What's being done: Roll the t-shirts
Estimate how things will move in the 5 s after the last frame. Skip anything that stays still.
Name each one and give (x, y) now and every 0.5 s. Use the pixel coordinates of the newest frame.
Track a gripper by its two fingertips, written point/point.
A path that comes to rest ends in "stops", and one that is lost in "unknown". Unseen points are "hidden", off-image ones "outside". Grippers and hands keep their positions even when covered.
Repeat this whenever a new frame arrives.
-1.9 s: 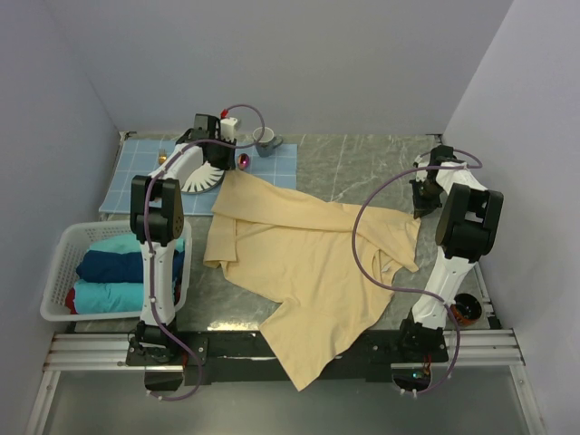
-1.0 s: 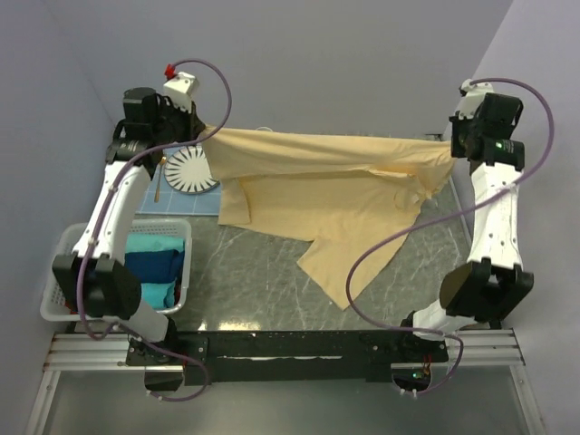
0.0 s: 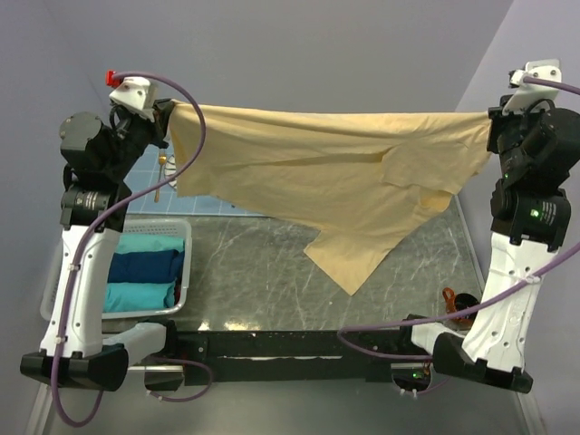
pale yellow t-shirt: (333, 175) (342, 187) (352, 200) (344, 216) (337, 183) (345, 172) (340, 235) (333, 251) (332, 252) (330, 238) (330, 237)
robot's left gripper: (171, 101)/(171, 101) (137, 108)/(137, 108) (124, 114)/(124, 114) (183, 138)/(183, 138) (198, 128)/(198, 128) (155, 115)/(155, 115) (119, 111)/(119, 111) (203, 159)/(203, 159) (237, 169)/(237, 169) (236, 154)/(236, 154) (226, 151)/(238, 154)
robot's right gripper: (507, 110)/(507, 110) (562, 105)/(562, 105) outside (500, 132)/(500, 132) (482, 116)/(482, 116) (526, 117)/(526, 117) (577, 146)/(577, 146) (465, 160)/(465, 160) (431, 190)/(431, 190) (430, 175)/(430, 175) (425, 175)/(436, 172)

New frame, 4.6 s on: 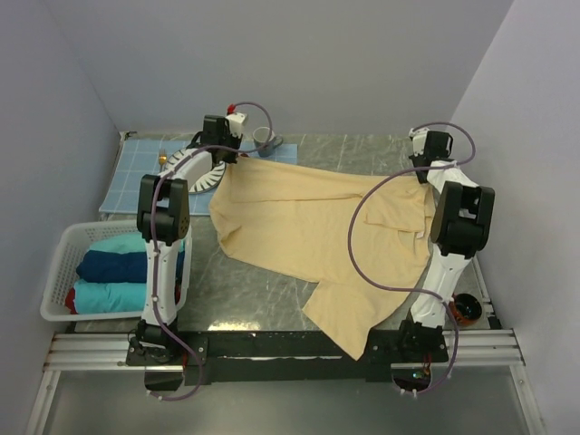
robot's left gripper: (236, 155)/(236, 155) (224, 150)/(237, 153) (228, 159)/(242, 161) (231, 191)/(240, 191) (236, 197)/(240, 197) (234, 197)/(234, 197) (227, 183)/(227, 183) stops
robot's right gripper: (428, 176)/(428, 176) (424, 170)/(441, 165) (405, 172)/(426, 167) (394, 204)/(412, 198) (395, 203)/(413, 197) (395, 202)/(412, 197) (395, 204)/(412, 199) (406, 229)/(421, 223) (412, 222)/(423, 219) (412, 228)/(419, 227) (413, 230)/(421, 230)

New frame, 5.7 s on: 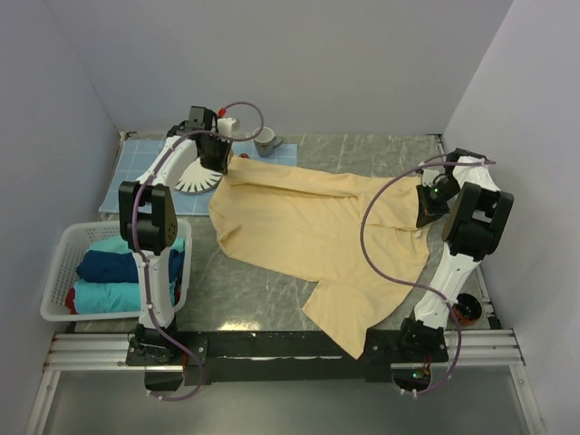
robot's left gripper: (226, 173)/(226, 173) (225, 159)/(225, 159) (228, 141)/(228, 141) (224, 181)/(224, 181) (220, 193)/(220, 194) (215, 152)/(223, 160) (228, 160)/(238, 163) (226, 167)/(235, 170) (223, 171)/(230, 173) (220, 162)/(229, 165) (225, 171)/(234, 174)
robot's right gripper: (418, 226)/(418, 226) (420, 217)/(420, 217) (419, 215)/(419, 215) (418, 225)/(418, 225) (417, 235)/(417, 235) (420, 200)/(430, 201) (413, 176)/(426, 178) (408, 187)/(416, 187) (420, 192)/(423, 191) (422, 177)/(438, 175) (351, 209)/(357, 202)

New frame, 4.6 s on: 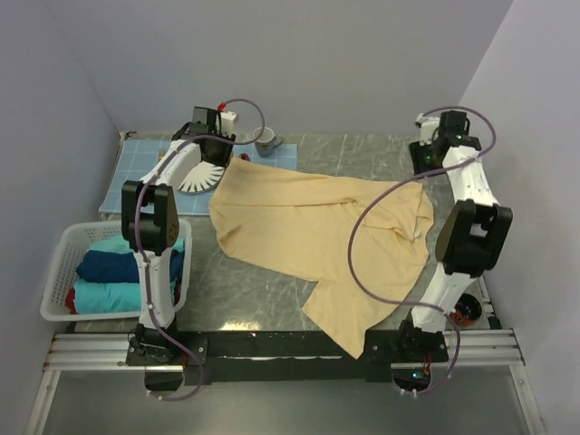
robot's left gripper: (221, 161)/(230, 164) (225, 174)/(233, 176) (222, 176)/(231, 179) (221, 175)/(230, 178) (221, 175)/(230, 178) (221, 173)/(230, 176) (219, 190)/(229, 194) (239, 212)/(248, 218) (231, 218)/(240, 224) (232, 220)/(240, 225) (233, 223)/(240, 227)
robot's right gripper: (413, 178)/(428, 174) (353, 212)/(358, 205) (360, 222)/(364, 217) (362, 226)/(364, 224) (363, 224)/(363, 224) (356, 220)/(356, 220) (358, 227)/(365, 220) (364, 236)/(371, 228) stops

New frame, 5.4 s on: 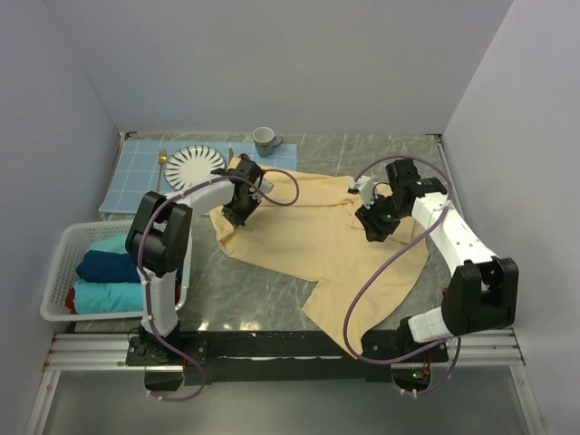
robot's left gripper: (237, 227)/(237, 227) (220, 209)/(220, 209) (206, 212)/(206, 212) (198, 208)/(198, 208) (196, 209)/(196, 209) (201, 208)/(201, 208) stops
robot's right gripper: (368, 239)/(375, 230) (367, 249)/(370, 237) (371, 302)/(364, 291) (367, 327)/(353, 316) (370, 334)/(356, 325) (359, 328)/(348, 321) (357, 353)/(345, 345) (350, 351)/(342, 340) (350, 336)/(341, 324) (369, 336)/(358, 325) (372, 335)/(361, 324)

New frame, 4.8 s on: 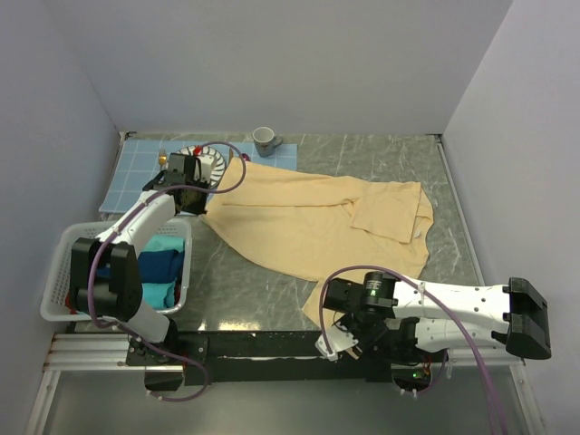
robot's right gripper: (372, 336)/(360, 324) (373, 335)/(362, 324) (372, 332)/(364, 323) (362, 331)/(355, 321) (358, 333)/(356, 329) (358, 323)/(358, 323) (363, 328)/(355, 316) (368, 338)/(358, 328) (367, 338)/(358, 329) (363, 336)/(358, 330) (360, 332)/(360, 332)

